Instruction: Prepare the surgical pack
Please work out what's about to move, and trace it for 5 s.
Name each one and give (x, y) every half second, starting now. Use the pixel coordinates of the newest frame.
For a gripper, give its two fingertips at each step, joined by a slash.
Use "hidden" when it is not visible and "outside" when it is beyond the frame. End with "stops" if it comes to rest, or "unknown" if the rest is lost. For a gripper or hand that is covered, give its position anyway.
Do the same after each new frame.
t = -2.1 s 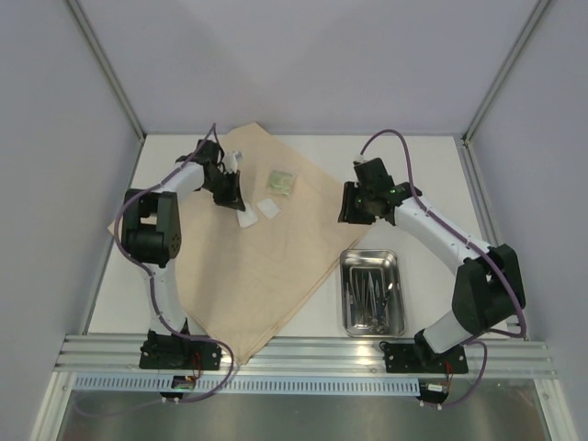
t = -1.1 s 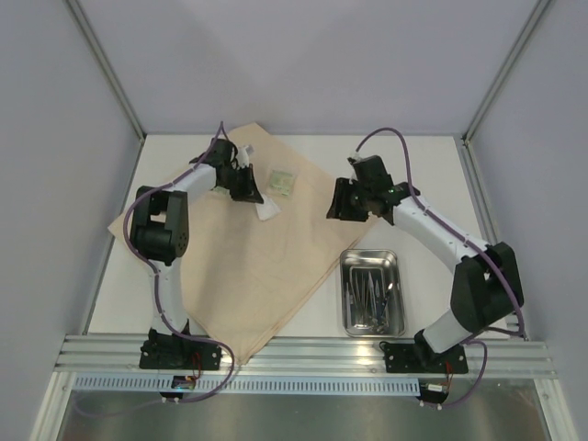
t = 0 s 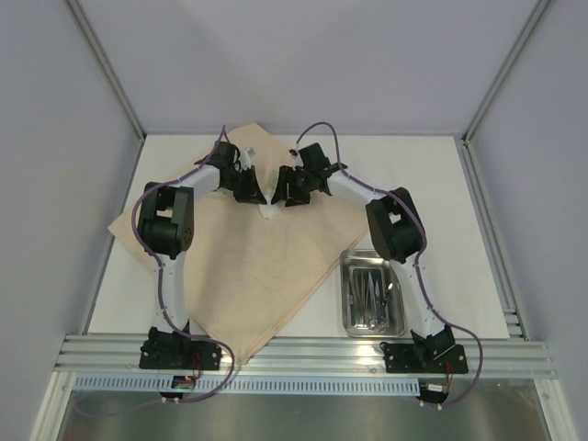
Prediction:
white gauze pad: (268, 208) (268, 208) (267, 209) (271, 205) (299, 222) (349, 261) (353, 267) (355, 268) (359, 268) stops
white gauze pad: (268, 208) (268, 208) (268, 209) (271, 206) (300, 223) (349, 262) (353, 268) (355, 269) (359, 269) stops
robot's left gripper: (266, 202)/(266, 202) (266, 202)/(266, 202) (266, 203)/(266, 203) (255, 199)/(266, 197) (232, 177)/(248, 180) (209, 207)/(226, 212) (206, 211)/(224, 217) (205, 211)/(223, 217) (204, 210)/(222, 217) (191, 215)/(211, 220) (184, 222)/(205, 228)
robot's right gripper: (273, 202)/(286, 204) (269, 205)/(278, 207) (269, 210)/(273, 211) (272, 210)/(273, 211) (304, 219)/(305, 219) (353, 267)/(355, 268) (353, 268)/(355, 269) (352, 273)/(355, 275) (355, 253)/(373, 262) (313, 173)/(331, 179) (283, 178)/(297, 187)

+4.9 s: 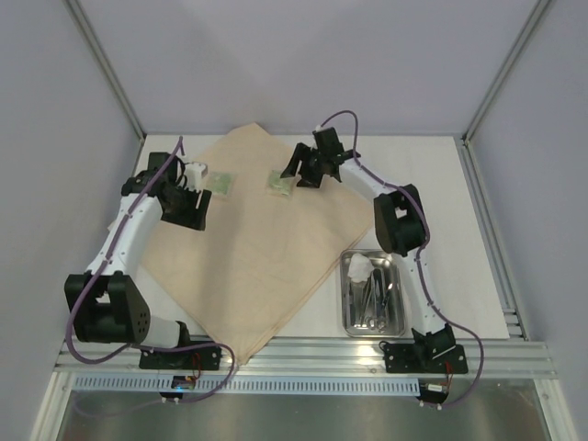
green suture packet: (280, 183) (278, 182) (300, 190) (346, 251) (367, 302) stops
green suture packet: (220, 184) (220, 184) (220, 184) (220, 184) (220, 184) (220, 184) (219, 184) (217, 184) (218, 183) (218, 192) (216, 212)
robot's left gripper: (184, 222)/(204, 228) (184, 222)/(205, 227) (183, 220)/(204, 226) (188, 217)/(208, 223) (191, 217)/(211, 224) (194, 219)/(213, 226) (199, 166)/(215, 170) (209, 183)/(218, 185) (217, 186)/(217, 186) (214, 200)/(214, 200) (214, 213)/(214, 213)
robot's right gripper: (284, 175)/(299, 183) (283, 182)/(287, 185) (289, 176)/(289, 176) (360, 268)/(360, 268) (367, 295)/(367, 295) (358, 293)/(374, 297) (363, 261)/(385, 267) (362, 265)/(384, 270) (359, 249)/(382, 252) (315, 205)/(339, 206) (229, 206)/(248, 202)

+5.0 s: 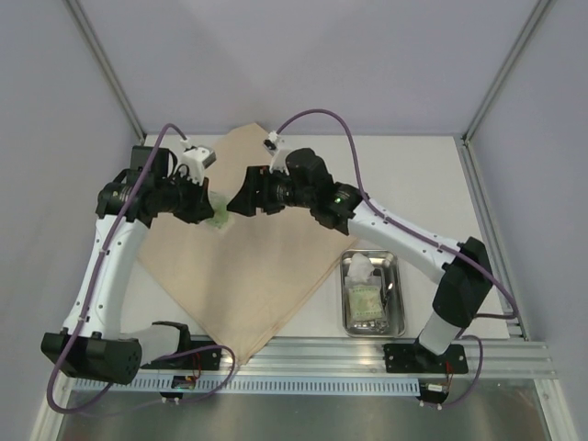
white gauze pad: (360, 267) (360, 267) (360, 267) (360, 267) (360, 267) (360, 267) (360, 267) (360, 267) (358, 264) (354, 260) (345, 255)
white gauze pad: (360, 268) (360, 268) (360, 268) (360, 268) (360, 268) (360, 268) (360, 268) (360, 267) (358, 265) (354, 261) (345, 256)
green suture packet: (366, 301) (366, 301) (366, 301) (366, 301) (366, 301) (366, 301) (366, 301) (364, 301) (358, 300) (351, 297) (342, 292)
green suture packet: (216, 211) (240, 223) (326, 261) (362, 297) (364, 301) (362, 302) (362, 302) (361, 302) (356, 300) (349, 299) (340, 297)
steel tray with instruments: (372, 292) (372, 292) (372, 292) (372, 292) (372, 292) (372, 292) (372, 292) (371, 292) (367, 289) (361, 287) (352, 275)
robot's left gripper: (214, 213)/(214, 213) (212, 212)/(222, 217) (200, 209)/(225, 224) (201, 210)/(226, 225) (203, 211)/(228, 225) stops
robot's right gripper: (229, 206)/(248, 202) (230, 203)/(230, 203) (338, 264)/(338, 264) (361, 288)/(361, 288) (357, 272)/(385, 268) (390, 279)/(409, 284) (391, 283)/(402, 285) (390, 278)/(397, 280) (391, 280)/(394, 281) (388, 277)/(389, 277) (380, 268)/(381, 268)

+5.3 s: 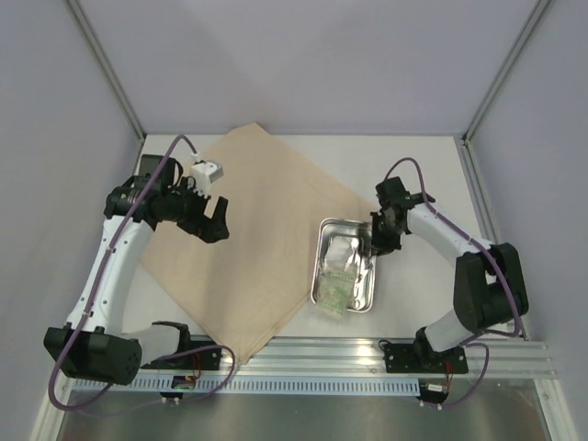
white gauze pad: (339, 251) (291, 233) (256, 243) (255, 243) (255, 243) (250, 242) (235, 237) (224, 229) stops
white gauze pad: (339, 252) (291, 234) (256, 244) (255, 244) (255, 244) (250, 243) (235, 238) (224, 230) stops
green suture packet: (336, 286) (295, 268) (263, 269) (263, 269) (263, 268) (261, 266) (257, 255) (255, 236) (258, 229) stops
green suture packet: (334, 292) (294, 273) (262, 273) (262, 273) (262, 272) (261, 269) (259, 257) (258, 238) (261, 229) (260, 229) (255, 229)
steel tray with instruments: (345, 265) (299, 244) (265, 249) (265, 249) (264, 249) (260, 246) (248, 238) (239, 227) stops
robot's left gripper: (205, 220)/(229, 235) (205, 224)/(228, 237) (210, 219)/(227, 227) (223, 206)/(237, 213) (233, 216)/(240, 222) (232, 222)/(232, 222) (201, 229)/(201, 229) (191, 232)/(191, 232) (195, 236)/(195, 236) (199, 238)/(199, 238) (202, 240)/(202, 240)
robot's right gripper: (371, 255)/(371, 256) (321, 230)/(322, 230) (280, 229)/(290, 228) (297, 223)/(312, 222) (336, 250)/(352, 252) (344, 231)/(361, 238) (346, 225)/(362, 235) (348, 228)/(363, 236) (310, 227)/(319, 230) (275, 232)/(276, 232) (263, 227)/(264, 227)

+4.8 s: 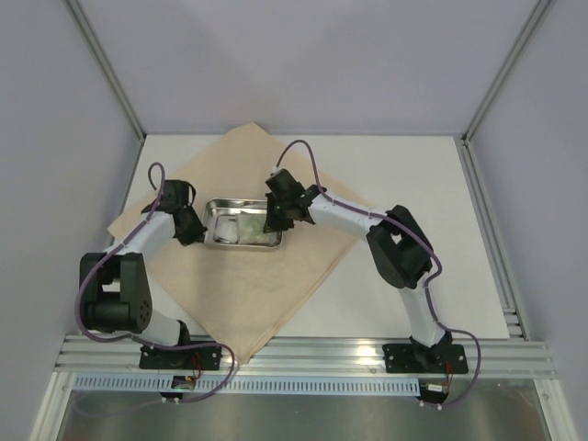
white gauze pad: (227, 229) (227, 234) (228, 239) (228, 239) (230, 239) (252, 237) (271, 237) stops
white gauze pad: (227, 230) (227, 235) (228, 239) (228, 239) (230, 239) (252, 237) (271, 237) stops
green suture packet: (256, 229) (257, 233) (258, 237) (258, 237) (260, 237) (283, 238) (302, 237) stops
green suture packet: (255, 229) (256, 233) (258, 237) (258, 237) (260, 237) (283, 238) (302, 237) stops
steel tray with instruments: (243, 224) (244, 229) (244, 233) (244, 233) (247, 233) (271, 233) (287, 233) stops
beige wrapping cloth: (246, 236) (246, 236) (246, 236) (246, 236) (249, 236) (272, 236) (288, 236) stops
robot's left gripper: (202, 239)/(202, 239) (203, 247)/(203, 247) (193, 253)/(210, 244) (171, 229)/(190, 219) (160, 225)/(179, 214) (167, 217)/(182, 210) (170, 214)/(187, 209) stops
robot's right gripper: (266, 230)/(267, 230) (269, 226)/(275, 226) (309, 235)/(331, 237) (360, 220)/(382, 229) (358, 215)/(360, 216) (396, 223)/(396, 223) (406, 209)/(425, 221) (340, 238)/(348, 240) (329, 234)/(336, 236) (324, 236)/(325, 236) (319, 239)/(329, 241)

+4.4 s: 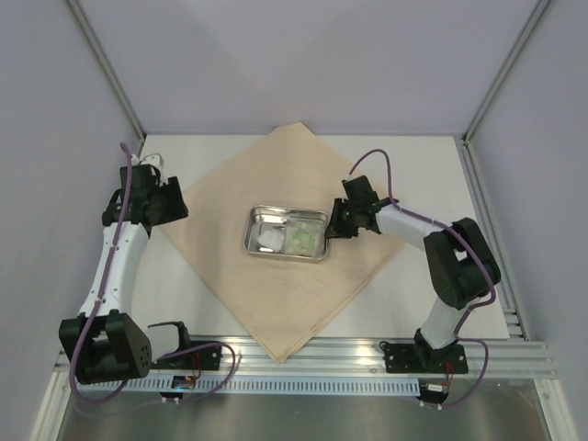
beige wrapping cloth: (288, 236) (288, 236) (288, 236) (288, 236) (288, 236) (288, 235) (288, 234) (286, 219) (285, 209) (285, 204) (285, 202)
robot's left gripper: (169, 214)/(187, 210) (169, 214)/(187, 210) (164, 213)/(184, 211) (159, 233)/(181, 234) (160, 238)/(183, 239) (164, 240)/(188, 242) (166, 240)/(189, 242) (174, 226)/(190, 228) (189, 206)/(203, 208) (215, 199)/(227, 203) (232, 198)/(244, 203)
robot's right gripper: (325, 235)/(328, 235) (320, 237)/(323, 238) (313, 244)/(334, 241) (281, 342)/(298, 324) (260, 352)/(274, 332) (265, 340)/(272, 332) (269, 331)/(269, 331) (266, 274)/(266, 274) (262, 205)/(262, 205) (272, 196)/(272, 196) (270, 192)/(289, 190)

